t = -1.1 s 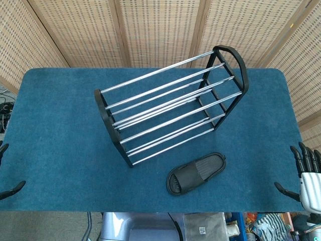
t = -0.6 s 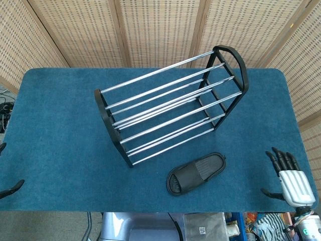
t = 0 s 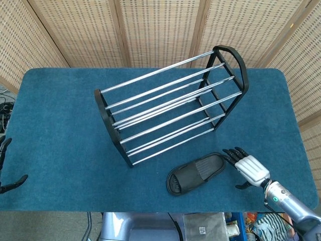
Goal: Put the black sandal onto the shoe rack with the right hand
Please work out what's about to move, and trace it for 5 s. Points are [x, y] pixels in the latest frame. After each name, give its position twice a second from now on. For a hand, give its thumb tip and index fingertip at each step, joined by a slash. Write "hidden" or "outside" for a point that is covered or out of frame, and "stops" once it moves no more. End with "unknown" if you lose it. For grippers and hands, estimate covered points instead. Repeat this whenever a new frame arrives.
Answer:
black sandal: [196, 174] [196, 174] [196, 174] [196, 174] [197, 175] [201, 175] [207, 161] [197, 151] [186, 139] [183, 130] [182, 124]
left robot hand: [28, 175]/[11, 139] [29, 172]/[13, 136] [30, 172]/[14, 136] [30, 171]/[14, 135] [30, 171]/[15, 135] [32, 172]/[17, 136] [32, 174]/[18, 138] [30, 175]/[16, 137] [29, 174]/[14, 137] stops
right robot hand: [236, 186]/[223, 156] [228, 182]/[211, 154] [222, 181]/[203, 155] [220, 182]/[198, 156] [218, 180]/[202, 158] [221, 181]/[209, 159] [225, 176]/[218, 151] [214, 170]/[211, 146] [201, 160]/[203, 137] [195, 153]/[199, 132] [191, 147]/[198, 128]

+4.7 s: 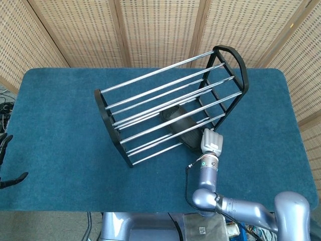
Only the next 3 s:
black sandal: [183, 127] [181, 123] [179, 119] [173, 120] [172, 123] stops
right robot hand: [194, 150]/[200, 131] [190, 145]/[197, 126] [187, 142]/[194, 123] [183, 143]/[190, 122] [183, 143]/[196, 118] [184, 150]/[200, 122] [193, 162]/[202, 131]

